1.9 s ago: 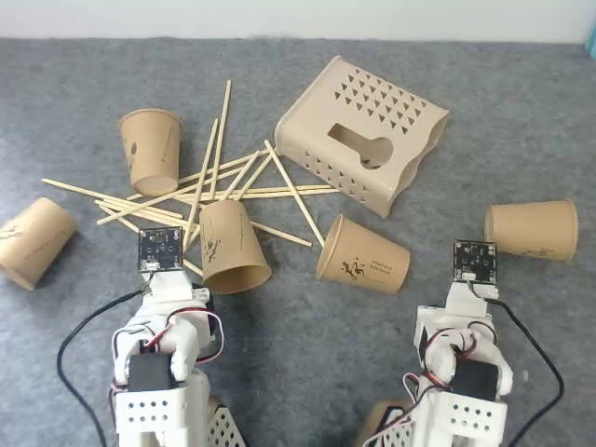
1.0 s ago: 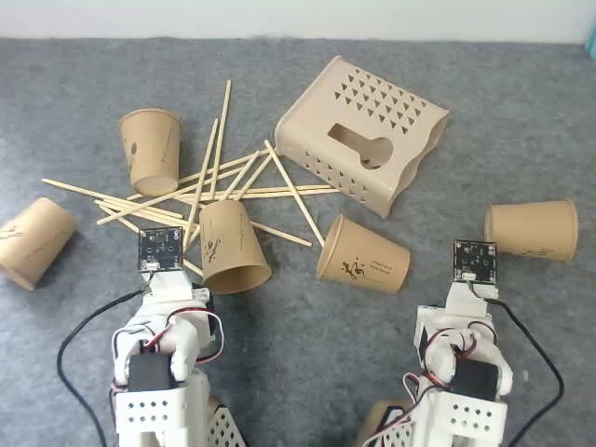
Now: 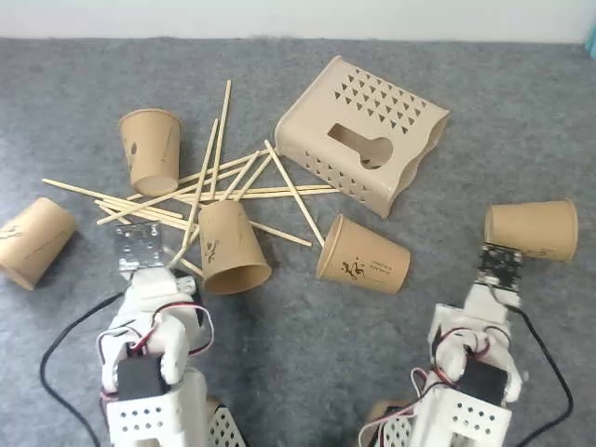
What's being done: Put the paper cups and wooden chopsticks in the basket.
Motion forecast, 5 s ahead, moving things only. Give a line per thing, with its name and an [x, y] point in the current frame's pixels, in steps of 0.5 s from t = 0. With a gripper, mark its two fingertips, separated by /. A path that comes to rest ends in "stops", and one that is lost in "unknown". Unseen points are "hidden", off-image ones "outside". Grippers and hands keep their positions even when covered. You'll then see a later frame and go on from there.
beige plastic basket: [361, 136] [361, 136] [362, 133] [363, 129] [364, 125] [366, 120] [368, 115] [369, 113] [375, 106] [384, 94] [390, 81]
left gripper: [168, 272]/[177, 271] [152, 235]/[161, 234] [215, 215]/[230, 216] [297, 199]/[320, 204] [379, 182]/[410, 192] [392, 162]/[428, 171] [388, 141]/[428, 148] [396, 139]/[440, 143] [407, 139]/[432, 144] [412, 115]/[424, 119] [417, 80]/[426, 79]
right gripper: [459, 307]/[468, 310] [464, 314]/[473, 316] [468, 316]/[477, 317] [473, 317]/[482, 318] [477, 317]/[486, 319] stops

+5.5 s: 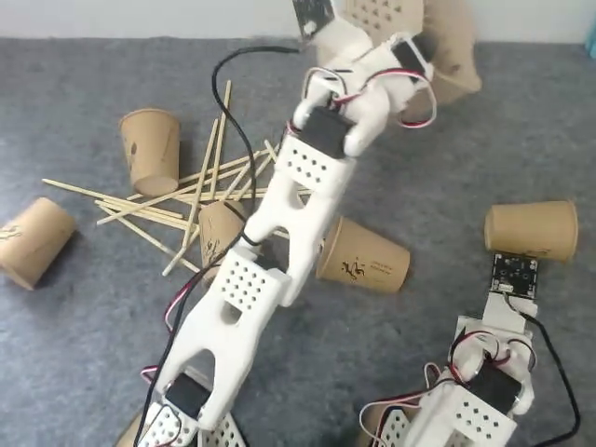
beige plastic basket: [396, 67] [383, 82] [359, 93] [340, 95] stops
left gripper: [421, 45]/[429, 39] [401, 54]/[409, 50] [365, 63]/[412, 61] [328, 51]/[384, 27] [312, 79]/[340, 77] [321, 70]/[352, 62] [297, 65]/[328, 55] [212, 68]/[244, 61] [171, 120]/[198, 112] [144, 176]/[166, 169] [154, 205]/[172, 201]
right gripper: [478, 318]/[487, 319] [478, 318]/[487, 319] [478, 318]/[487, 319] [478, 318]/[487, 319] [478, 318]/[487, 319] [478, 318]/[487, 319] [483, 308]/[493, 310] [492, 272]/[503, 274] [497, 223]/[510, 231] [469, 158]/[485, 170] [405, 99]/[427, 114]

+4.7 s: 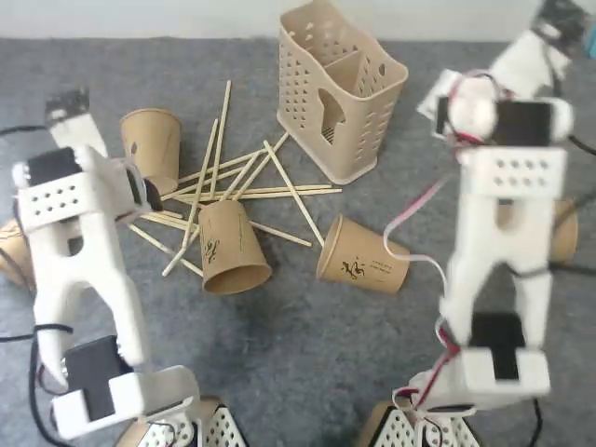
beige plastic basket: [340, 95] [340, 95] [340, 95] [335, 101] [357, 105] [390, 105] [364, 101] [340, 95] stops
left gripper: [142, 202]/[161, 196] [159, 207]/[177, 203] [161, 207]/[180, 202] stops
right gripper: [438, 123]/[456, 136] [389, 89]/[411, 104] [372, 89]/[389, 102] [381, 93]/[394, 102] [412, 93]/[421, 100] [443, 91]/[452, 97] [416, 91]/[426, 97] [391, 87]/[402, 92] [387, 79]/[403, 89] [337, 69]/[366, 80] [315, 84]/[343, 90]

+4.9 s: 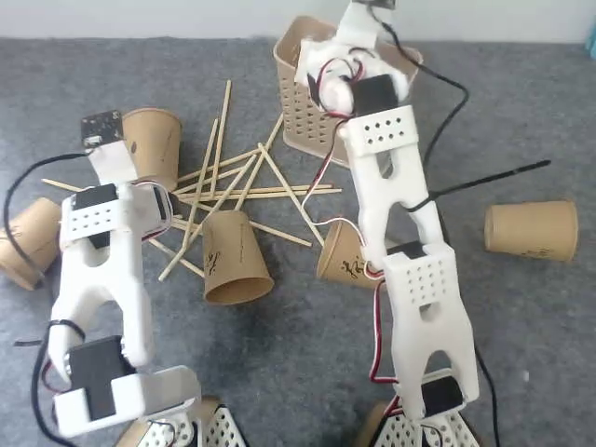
beige plastic basket: [346, 96] [334, 97] [344, 92] [344, 92] [344, 92] [344, 92] [340, 96] [344, 107] [340, 114] [365, 111] [353, 118]
left gripper: [165, 208]/[183, 203] [165, 208]/[183, 203] [165, 208]/[183, 203] [168, 209]/[187, 204] [174, 211]/[192, 207] stops
right gripper: [317, 82]/[346, 89] [306, 94]/[329, 94] [296, 81]/[326, 89] [303, 96]/[326, 85] [311, 106]/[327, 82] [320, 104]/[328, 79] [325, 100]/[328, 80] [334, 101]/[334, 89] [336, 102]/[336, 92] [361, 98]/[361, 88] [345, 104]/[345, 95]

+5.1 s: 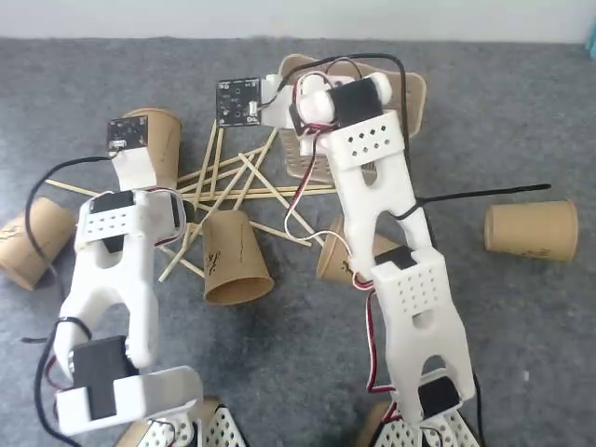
beige plastic basket: [348, 120] [327, 126] [318, 131] [328, 126] stops
left gripper: [177, 212]/[195, 209] [178, 214]/[196, 210] [178, 214]/[196, 210] [178, 214]/[196, 210] [178, 214]/[196, 210] [178, 214]/[196, 210] [154, 222]/[171, 216] [94, 241]/[109, 228] [68, 248]/[81, 232] [30, 261]/[41, 241] [9, 282]/[6, 262]
right gripper: [339, 106]/[339, 97] [319, 112]/[318, 102] [312, 118]/[310, 109] [323, 113]/[320, 93] [399, 132]/[407, 122] [476, 151]/[493, 151] [534, 182]/[555, 188] [565, 228]/[581, 236] [559, 232]/[576, 242] [559, 224]/[576, 234] outside

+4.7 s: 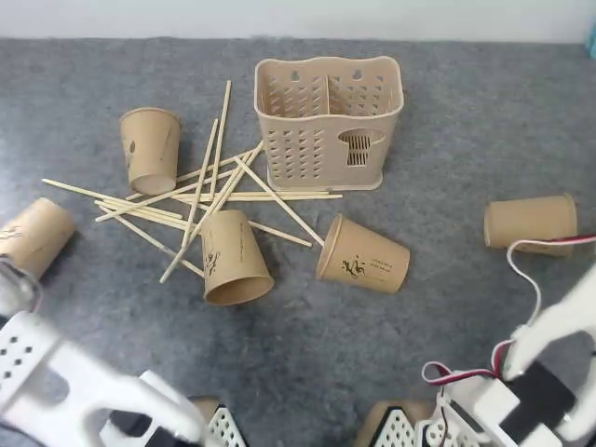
brown paper cup: [33, 243] [33, 243] [34, 241] [34, 239] [54, 193] [63, 170] stops
left gripper: [4, 277]/[8, 256] [13, 285]/[5, 265] [14, 274]/[6, 260] [15, 264]/[6, 254] [51, 188]/[54, 180] [66, 151]/[77, 137] [64, 137]/[76, 104] [69, 112]/[97, 76] [73, 124]/[112, 94] [68, 144]/[104, 123] [77, 160]/[108, 151]

